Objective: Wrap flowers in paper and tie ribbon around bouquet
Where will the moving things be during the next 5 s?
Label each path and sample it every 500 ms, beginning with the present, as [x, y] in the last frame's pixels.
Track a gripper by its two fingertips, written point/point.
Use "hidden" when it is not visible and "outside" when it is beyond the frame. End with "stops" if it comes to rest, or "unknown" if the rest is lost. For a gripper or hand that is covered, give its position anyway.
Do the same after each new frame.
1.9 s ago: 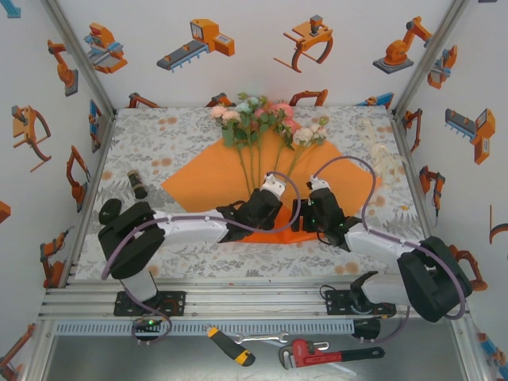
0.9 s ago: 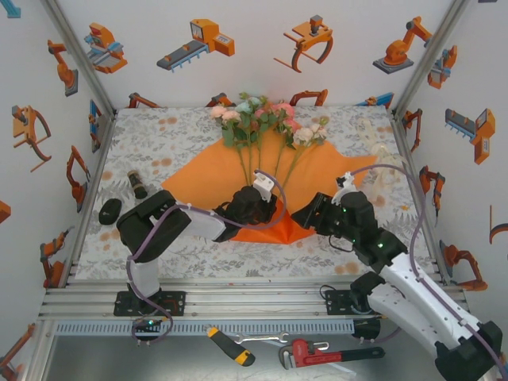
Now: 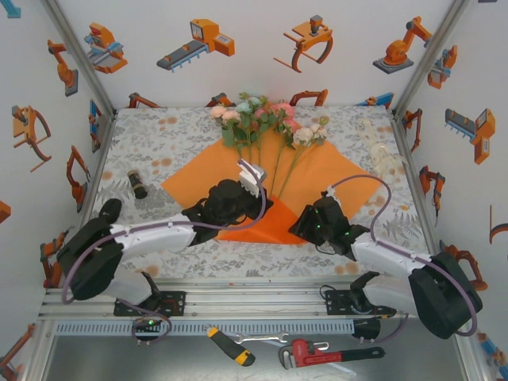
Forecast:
orange wrapping paper: [271, 187] [271, 187] [271, 187] [271, 187] [271, 187] [271, 187] [273, 186] [277, 186] [280, 186] [283, 186] [286, 186]
robot's left gripper: [268, 188]/[275, 193] [252, 216]/[256, 218] [236, 220]/[240, 221] [242, 215]/[247, 217] [222, 206]/[230, 206] [161, 209]/[173, 198] [184, 192]/[191, 184] [195, 183]/[205, 175] [197, 187]/[197, 187] [213, 171]/[213, 171] [223, 172]/[223, 172]
robot's right gripper: [298, 220]/[308, 225] [299, 218]/[310, 223] [296, 213]/[308, 218] [262, 209]/[273, 212] [262, 202]/[273, 204] [258, 201]/[271, 200] [259, 201]/[272, 200] [261, 202]/[274, 200] [261, 201]/[274, 200] [253, 206]/[264, 204] [246, 217]/[260, 212]

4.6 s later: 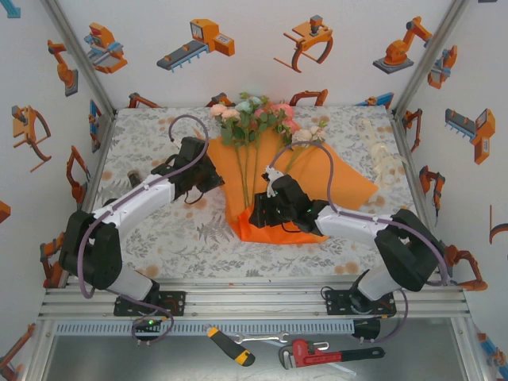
orange wrapping paper: [284, 186] [286, 185] [288, 185] [291, 185] [292, 185] stops
robot's left gripper: [215, 171]/[215, 171] [227, 170]/[227, 170] [236, 167]/[236, 167] [215, 152]/[229, 147] [207, 164]/[219, 160] [220, 168]/[229, 166] [239, 164]/[243, 163] [232, 161]/[236, 159] [217, 135]/[220, 133] [220, 148]/[224, 145] [251, 195]/[254, 195]
robot's right gripper: [252, 208]/[263, 206] [240, 218]/[254, 213] [240, 207]/[248, 205] [257, 206]/[257, 206] [265, 206]/[266, 206] [270, 207]/[279, 208] [273, 201]/[286, 201] [252, 215]/[261, 215] [256, 217]/[266, 218] [267, 205]/[277, 208] [269, 202]/[279, 205]

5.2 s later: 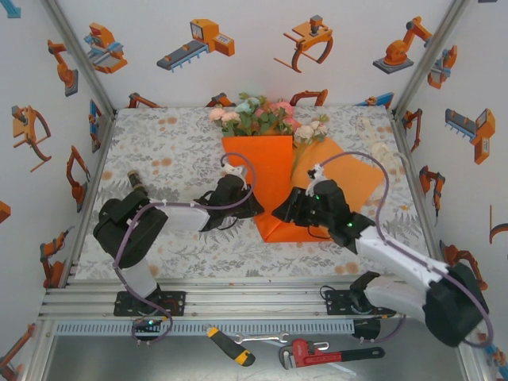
orange wrapping paper: [295, 184] [294, 183] [294, 183] [294, 183] [295, 183] [297, 183] [299, 183] [299, 183] [290, 178] [277, 172] [277, 172]
robot's left gripper: [258, 198]/[261, 197] [258, 197]/[261, 196] [255, 204]/[259, 203] [264, 206]/[268, 206] [278, 201]/[283, 201] [280, 204]/[284, 204] [280, 204]/[285, 204] [282, 204]/[286, 204] [282, 204]/[286, 204] [282, 204]/[286, 204] [275, 203]/[279, 202]
robot's right gripper: [280, 201]/[290, 203] [300, 229]/[304, 231] [297, 216]/[302, 219] [286, 207]/[292, 210] [286, 207]/[293, 210] [294, 208]/[302, 211] [345, 203]/[364, 222] [332, 211]/[345, 224] [326, 211]/[326, 211] [294, 202]/[294, 202] [283, 198]/[283, 198]

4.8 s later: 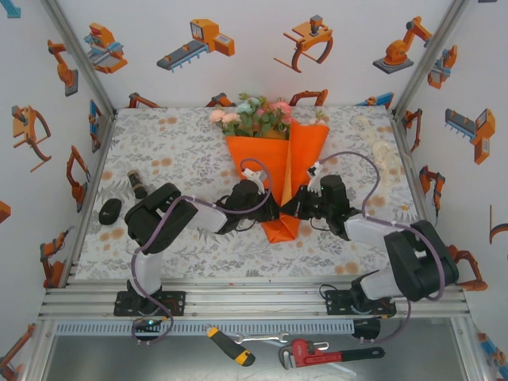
orange wrapping paper: [279, 172] [276, 173] [274, 174] [272, 176] [270, 177] [269, 178] [267, 179] [265, 178] [267, 180] [266, 181] [265, 185]
robot's left gripper: [279, 204]/[284, 203] [268, 202]/[273, 200] [247, 181]/[253, 179] [247, 185]/[253, 184] [238, 173]/[246, 169] [255, 169]/[266, 164] [244, 173]/[244, 173] [236, 181]/[239, 180] [231, 176]/[239, 174] [258, 203]/[262, 203] [252, 212]/[256, 212]
robot's right gripper: [286, 198]/[286, 198] [281, 197]/[281, 197] [278, 199]/[279, 200] [270, 203]/[271, 204] [268, 212]/[269, 212] [267, 214]/[269, 214] [267, 197]/[273, 197] [284, 177]/[292, 179] [283, 186]/[291, 188] [283, 184]/[291, 187] [295, 164]/[301, 169]

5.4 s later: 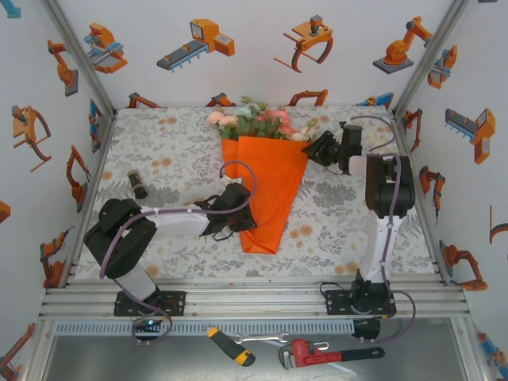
robot's left gripper: [250, 213]/[254, 213] [250, 214]/[254, 213] [251, 214]/[254, 213] [250, 214]/[254, 213] [248, 214]/[252, 213] [248, 214]/[251, 213] [246, 213]/[253, 213] [234, 198]/[245, 197] [229, 172]/[239, 170] [241, 169]/[258, 174] [239, 177]/[259, 186]
robot's right gripper: [311, 142]/[316, 148] [308, 148]/[313, 153] [284, 213]/[284, 213] [298, 181]/[298, 181] [319, 149]/[319, 149] [319, 146]/[319, 146] [310, 152]/[310, 152] [288, 178]/[288, 178] [285, 191]/[288, 192] [362, 124]/[373, 130] [359, 112]/[369, 118]

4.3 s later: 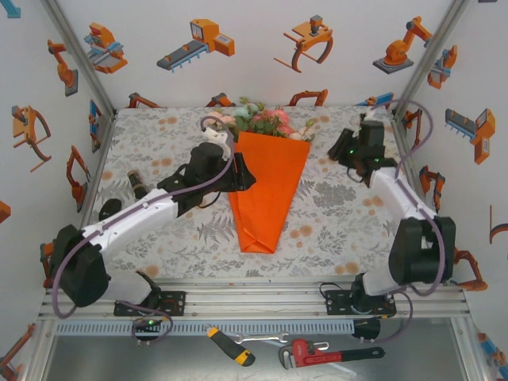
cream ribbon: [379, 152] [378, 148] [377, 145] [358, 151] [336, 159] [320, 164] [331, 157] [328, 154] [301, 169] [260, 173] [254, 195]
robot's left gripper: [238, 166]/[250, 166] [242, 175]/[260, 184] [238, 177]/[258, 185] [242, 173]/[262, 182] [272, 166]/[291, 180] [292, 162]/[306, 176] [315, 168]/[328, 184] [327, 177]/[330, 181] [297, 160]/[297, 160] [199, 148]/[199, 148] [239, 152]/[239, 152]
robot's right gripper: [337, 143]/[347, 147] [360, 115]/[371, 121] [362, 111]/[363, 112] [354, 93]/[354, 93] [310, 124]/[310, 124] [331, 112]/[331, 112] [353, 83]/[353, 83] [355, 76]/[355, 76] [374, 92]/[374, 92] [332, 130]/[332, 130] [353, 156]/[353, 156]

